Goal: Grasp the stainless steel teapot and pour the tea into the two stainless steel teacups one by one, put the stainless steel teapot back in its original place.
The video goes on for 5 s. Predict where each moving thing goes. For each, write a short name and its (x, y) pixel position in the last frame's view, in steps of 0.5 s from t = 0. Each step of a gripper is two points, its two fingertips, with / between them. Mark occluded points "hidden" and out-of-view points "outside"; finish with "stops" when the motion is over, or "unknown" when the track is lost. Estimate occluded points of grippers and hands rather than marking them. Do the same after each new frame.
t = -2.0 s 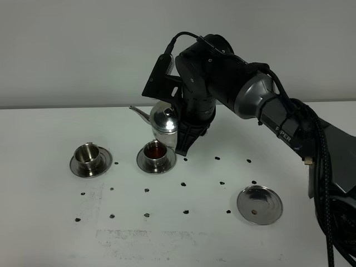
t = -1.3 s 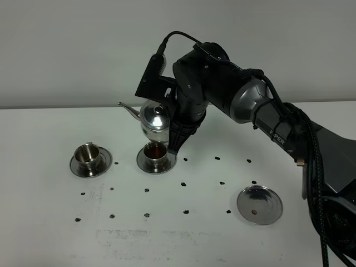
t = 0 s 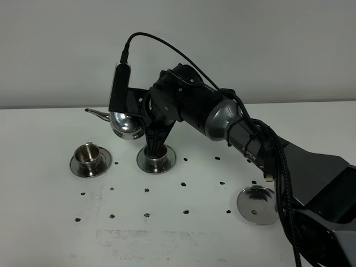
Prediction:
stainless steel teapot: (128, 121) (135, 127) (132, 121) (132, 126) (136, 132) (135, 121) (120, 107) (113, 119) (114, 124) (122, 121) (123, 123)
robot gripper: (150, 126)/(152, 121) (156, 130)/(158, 126) (154, 125)/(155, 121) (154, 132)/(156, 127) (158, 140)/(161, 135) (156, 129)/(158, 125) (140, 115)/(142, 110) (133, 124)/(135, 120) (134, 127)/(136, 123) (143, 123)/(144, 119) (143, 123)/(143, 119)

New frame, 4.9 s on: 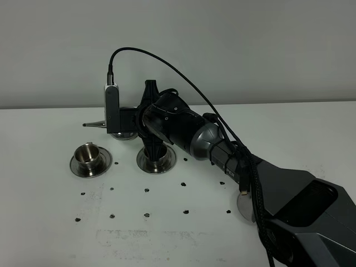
stainless steel teapot: (123, 123) (122, 126) (121, 129) (118, 127) (115, 123) (111, 119) (107, 115) (106, 121) (106, 124) (107, 125) (111, 121)
robot gripper: (144, 123)/(144, 119) (142, 123)/(141, 119) (140, 122)/(138, 118) (137, 119)/(134, 115) (134, 116)/(131, 112) (130, 113)/(127, 109) (126, 110)/(123, 106) (126, 115)/(123, 112) (126, 118)/(123, 114) (126, 120)/(123, 116) (130, 115)/(127, 111)

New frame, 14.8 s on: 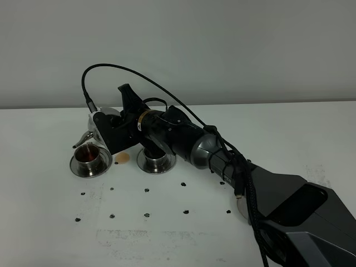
stainless steel teapot: (106, 126) (109, 106) (145, 96) (192, 86) (232, 95) (253, 123) (259, 155) (253, 178) (251, 187) (256, 189) (260, 191)
robot gripper: (127, 120)/(125, 116) (132, 105)/(130, 100) (166, 100)/(168, 95) (211, 97)/(214, 94) (248, 109)/(252, 106) (269, 139)/(273, 135) (275, 172)/(280, 169) (268, 195)/(272, 192) (267, 205)/(271, 201) (271, 207)/(276, 204) (275, 208)/(279, 205)

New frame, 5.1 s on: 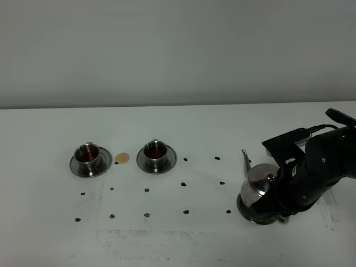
robot gripper: (276, 209)/(280, 205) (275, 214)/(280, 211) (274, 213)/(279, 209) (270, 213)/(282, 206) (276, 204)/(294, 195) outside outside outside outside outside outside

